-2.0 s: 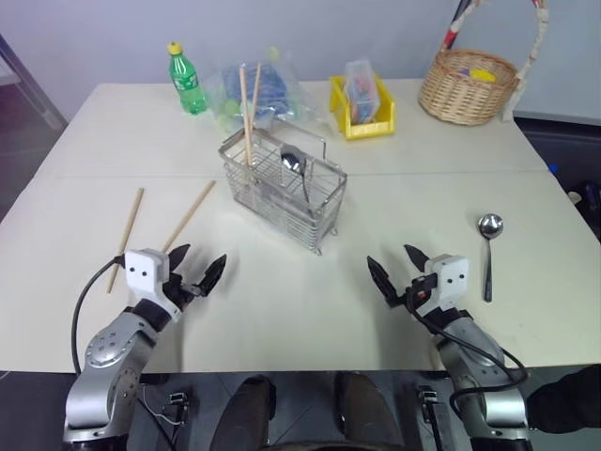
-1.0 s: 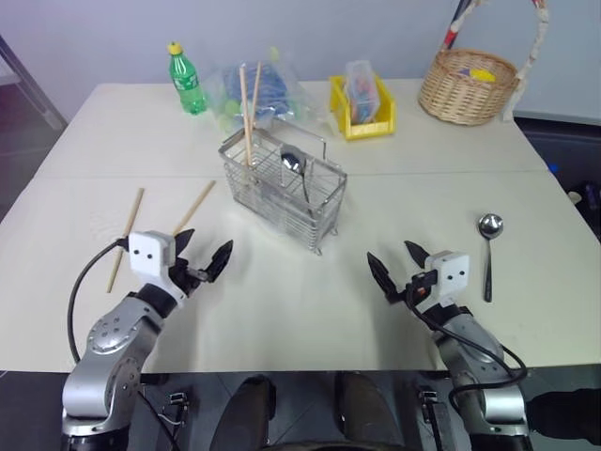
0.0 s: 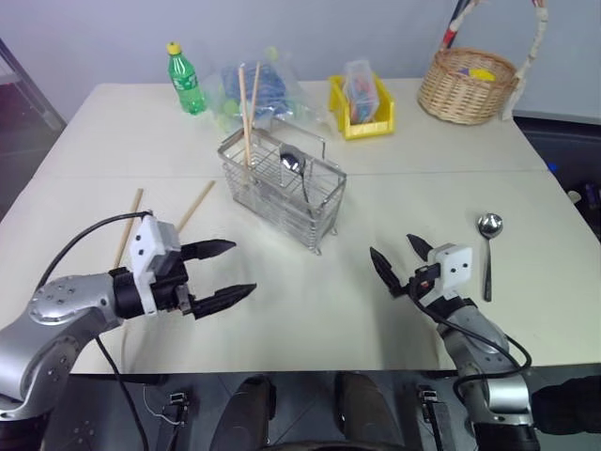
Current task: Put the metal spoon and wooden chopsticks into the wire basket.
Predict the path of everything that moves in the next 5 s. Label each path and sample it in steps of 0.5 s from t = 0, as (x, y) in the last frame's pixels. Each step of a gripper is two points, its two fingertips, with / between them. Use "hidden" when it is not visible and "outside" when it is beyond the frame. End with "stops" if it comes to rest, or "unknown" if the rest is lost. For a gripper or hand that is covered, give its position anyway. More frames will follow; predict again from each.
metal spoon: (488, 253) (488, 253) (488, 253) (488, 253) (488, 253) (487, 253) (482, 252) (465, 238) (419, 172) (372, 105) (331, 76)
left gripper: (237, 244)/(256, 285) (249, 248)/(265, 291) (260, 252)/(273, 298) (268, 252)/(279, 300) (266, 243)/(278, 290) (265, 227)/(280, 270) (263, 223)/(278, 264) (256, 218)/(272, 255) (244, 214)/(263, 248) (232, 210)/(254, 241) (222, 207)/(247, 235)
right gripper: (370, 247)/(407, 234) (408, 249)/(447, 234) (447, 251)/(488, 235) (466, 247)/(510, 234) (464, 245)/(510, 238) (461, 247)/(503, 243) (466, 249)/(489, 247) (459, 237)/(468, 235) (414, 169)/(422, 168) (368, 101)/(377, 100) (326, 66)/(337, 65)

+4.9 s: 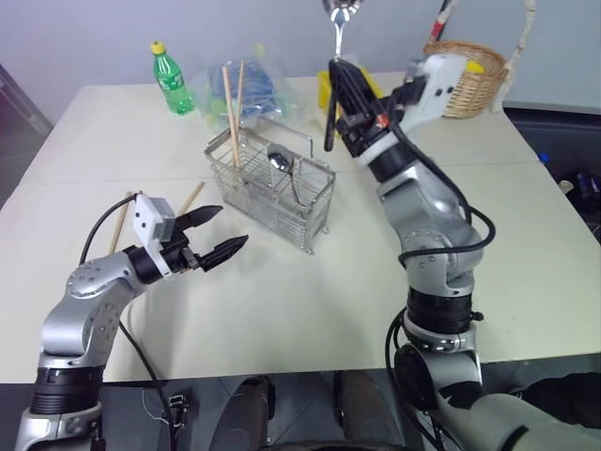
metal spoon: (335, 66) (315, 115) (294, 165) (282, 182) (280, 184) (285, 184) stops
left gripper: (223, 208)/(248, 236) (218, 205)/(245, 232) (213, 202)/(242, 228) (206, 197)/(236, 221) (180, 202)/(214, 218) (171, 207)/(207, 218) (169, 208)/(205, 217) (143, 197)/(181, 201) (147, 203)/(191, 208) (153, 212)/(195, 219) (178, 220)/(193, 224)
right gripper: (331, 61)/(339, 59) (310, 88)/(327, 86) (290, 115)/(315, 112) (289, 116)/(328, 108) (334, 148)/(374, 120) (356, 210)/(388, 170) (364, 260)/(391, 215) (368, 276)/(393, 232) (364, 273)/(390, 232) stops

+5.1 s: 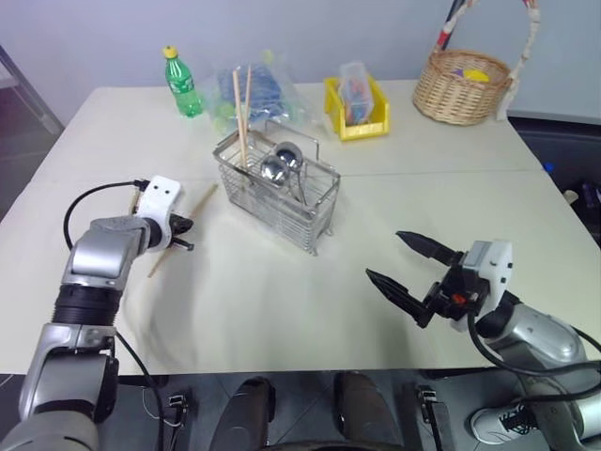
wooden chopstick: (182, 231) (172, 219) (164, 100) (200, 42) (230, 56) (241, 85) (259, 115) (266, 128) stops
wooden chopstick: (122, 241) hidden (122, 241) (122, 241) hidden (122, 241) hidden (122, 241) (123, 240) (136, 240) (175, 240)
left gripper: (184, 222)/(193, 225) (173, 211)/(179, 213) (162, 100)/(169, 101) (196, 10)/(203, 11) (228, 44)/(236, 46) (239, 87)/(246, 89) (189, 25)/(217, 25) (92, 66)/(138, 66) (44, 192)/(98, 195) (65, 246)/(113, 251) (80, 217)/(129, 221)
right gripper: (366, 269)/(395, 232) (366, 269)/(396, 232) (369, 286)/(398, 243) (362, 281)/(393, 239) (354, 265)/(388, 225) (351, 265)/(384, 225) (348, 271)/(378, 227) (347, 288)/(368, 237) (349, 283)/(366, 231) (350, 273)/(373, 228) (350, 266)/(377, 226)

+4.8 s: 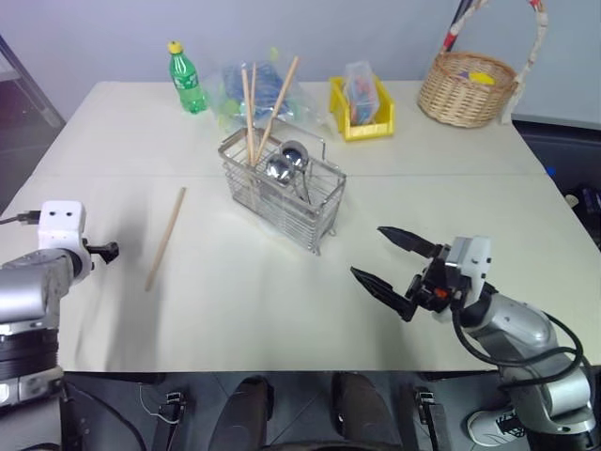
wooden chopstick: (165, 240) (189, 241) (193, 242) (196, 243) (182, 242) (173, 241) (145, 221) (126, 84) (192, 51) (245, 65) (246, 86)
left gripper: (69, 244)/(116, 248) (96, 177)/(148, 179) (146, 214)/(193, 218) (162, 235)/(205, 241) (154, 240)/(197, 245) (164, 242)/(180, 245) (141, 224)/(149, 226) (122, 81)/(131, 83) (189, 41)/(196, 43) (242, 56)/(249, 58) (243, 88)/(250, 90)
right gripper: (350, 267)/(377, 227) (348, 264)/(377, 224) (346, 263)/(373, 223) (345, 262)/(372, 224) (347, 262)/(375, 223) (351, 261)/(379, 223) (359, 262)/(387, 224) (355, 261)/(387, 221) (347, 262)/(380, 217) (340, 259)/(374, 211) (339, 254)/(373, 206)

